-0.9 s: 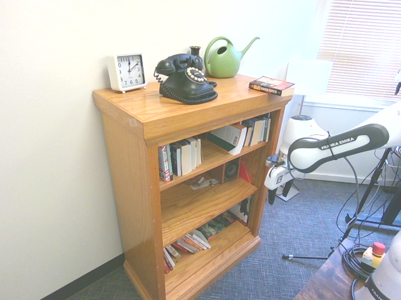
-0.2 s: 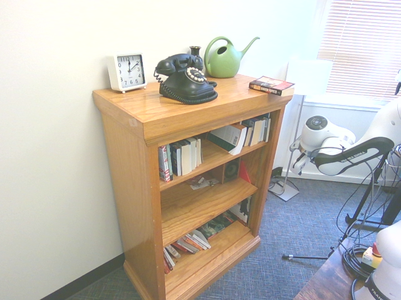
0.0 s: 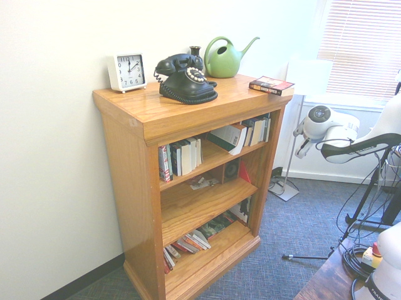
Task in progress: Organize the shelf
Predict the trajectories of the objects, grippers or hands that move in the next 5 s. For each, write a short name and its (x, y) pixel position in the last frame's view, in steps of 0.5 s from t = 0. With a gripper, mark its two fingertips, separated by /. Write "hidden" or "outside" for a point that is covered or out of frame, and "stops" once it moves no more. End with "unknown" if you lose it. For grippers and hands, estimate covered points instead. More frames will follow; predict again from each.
red and black paperback book: (271, 86) (271, 86) (270, 85) (268, 85) (268, 85) (268, 85) (269, 84) (271, 83) (278, 89) (289, 104) (300, 120)
gripper: (314, 142)/(303, 155) (308, 101)/(299, 117) (293, 74)/(286, 91) (278, 84)/(272, 100) (277, 82)/(269, 99) (279, 78)/(271, 96) (281, 82)/(276, 92) (277, 88)/(276, 91) (284, 84)/(283, 87) (308, 94)/(306, 97) (311, 121)/(309, 123)

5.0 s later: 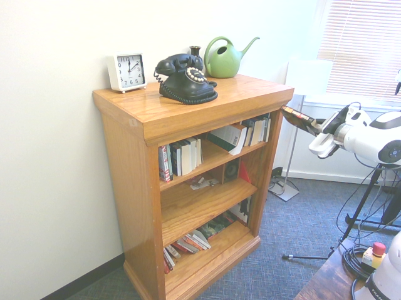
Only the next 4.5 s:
red and black paperback book: (300, 120) (278, 132) (257, 144) (245, 146) (234, 148) (222, 149) (213, 149) (210, 151) stops
gripper: (311, 121)/(309, 123) (288, 140)/(286, 142) (268, 142)/(267, 145) (255, 141)/(253, 143) (242, 142)/(241, 144) (233, 143)/(232, 144) (218, 144)/(216, 145) (212, 151)/(211, 152) (213, 148)/(212, 150) (223, 147)/(219, 152)

